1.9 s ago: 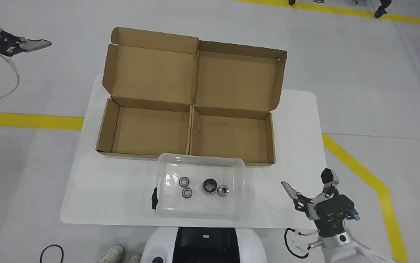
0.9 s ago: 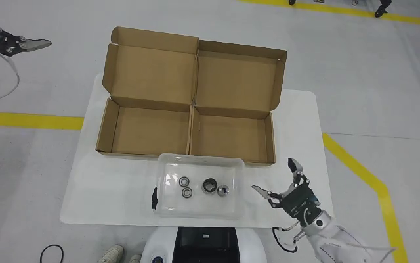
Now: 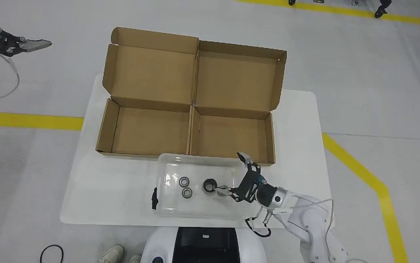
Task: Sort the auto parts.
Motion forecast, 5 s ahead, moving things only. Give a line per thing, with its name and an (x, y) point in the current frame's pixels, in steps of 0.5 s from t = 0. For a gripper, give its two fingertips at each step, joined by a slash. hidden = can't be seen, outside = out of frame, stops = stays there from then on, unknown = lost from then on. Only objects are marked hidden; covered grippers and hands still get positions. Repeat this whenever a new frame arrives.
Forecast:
large dark metal sleeve: (210, 186) (210, 186) (210, 186) (210, 186) (210, 186) (207, 184) (196, 168) (179, 143) (185, 142) (191, 141) (199, 139)
robot's right gripper: (215, 191)/(239, 152) (205, 206)/(213, 159) (204, 203)/(208, 164) (206, 201)/(209, 169) (207, 201)/(210, 174) (205, 193)/(206, 177) (186, 190)/(188, 171) (174, 157)/(178, 134) (186, 136)/(193, 107) (188, 142)/(195, 119) (193, 152)/(199, 134)

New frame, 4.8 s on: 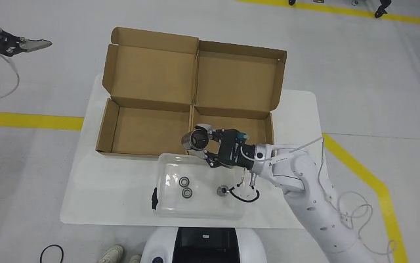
large dark metal sleeve: (195, 140) (206, 136) (208, 131) (209, 132) (210, 135) stops
small silver metal cylinder: (223, 191) (223, 191) (223, 191) (223, 191) (223, 191) (223, 191) (223, 191) hidden (223, 191) (223, 191) (210, 184)
robot's right gripper: (188, 152)/(194, 132) (198, 146)/(206, 132) (199, 137)/(207, 125) (201, 137)/(209, 126) (201, 137)/(210, 128) (198, 141)/(213, 124) (190, 164)/(206, 131) (200, 196)/(207, 166) (217, 205)/(223, 175) (218, 206)/(221, 181) (219, 193)/(220, 188)

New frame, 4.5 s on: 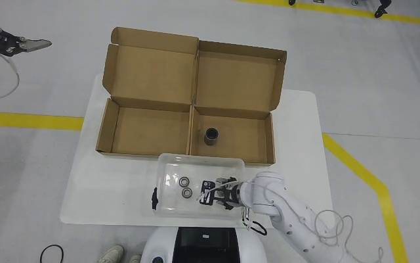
small silver metal cylinder: (223, 191) (210, 184) (197, 176) (190, 163) (189, 146) (195, 135) (192, 140) (189, 148) (201, 146) (220, 140) (231, 138)
robot's right gripper: (218, 206)/(221, 181) (219, 193)/(220, 188) (195, 186)/(196, 180) (180, 169)/(181, 161) (179, 154)/(179, 144) (195, 146)/(195, 133) (189, 151)/(189, 141) (184, 157)/(185, 150) (199, 146)/(201, 141) (225, 138)/(228, 134) (227, 139)/(230, 136)

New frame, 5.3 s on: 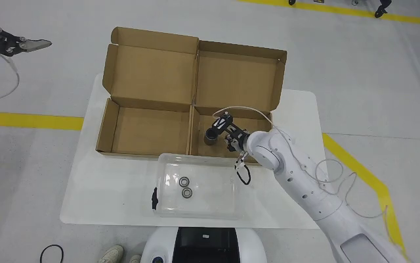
small roller bearing: (184, 181) (184, 181) (184, 181) (184, 181) (184, 181) (184, 181) (184, 181) (184, 181) (184, 181) (182, 179) (177, 176)
robot's right gripper: (226, 140)/(229, 137) (225, 142)/(230, 136) (221, 142)/(231, 131) (213, 143)/(224, 129) (185, 178)/(191, 158) (181, 191)/(185, 173) (180, 192)/(188, 170) (180, 192)/(187, 170) (176, 192)/(184, 170) (178, 194)/(185, 173) (178, 181)/(180, 178)

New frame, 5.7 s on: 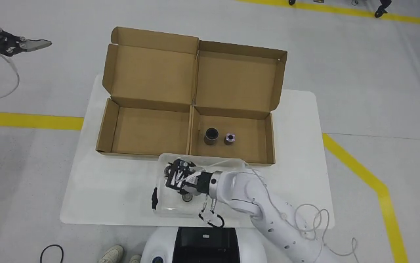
small roller bearing: (170, 172) (160, 154) (151, 137) (150, 149) (159, 150) (170, 152) (176, 149) hidden (157, 141) stops
robot's right gripper: (166, 176)/(167, 172) (161, 151)/(162, 146) (148, 146)/(149, 139) (147, 159)/(148, 151) (155, 159)/(157, 151) (165, 157)/(166, 152) (173, 154)/(174, 151) (162, 146)/(164, 142) (151, 140)/(152, 137) (153, 140)/(154, 137) (155, 141)/(160, 129)

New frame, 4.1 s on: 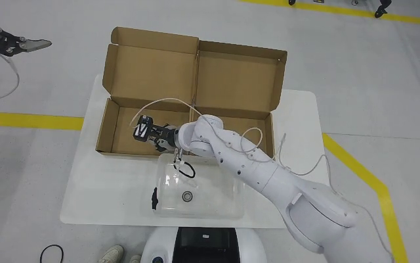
small roller bearing: (187, 196) (187, 196) (187, 196) (187, 196) (187, 196) (187, 196) (187, 196) (187, 194) (187, 191) (186, 188) (185, 186)
robot's right gripper: (151, 140)/(152, 137) (154, 140)/(156, 136) (153, 140)/(158, 128) (134, 137)/(140, 123) (130, 152)/(135, 134) (166, 179)/(168, 162) (183, 199)/(184, 182) (184, 204)/(185, 186) (185, 209)/(184, 185) (185, 197)/(187, 177) (185, 198)/(187, 176)

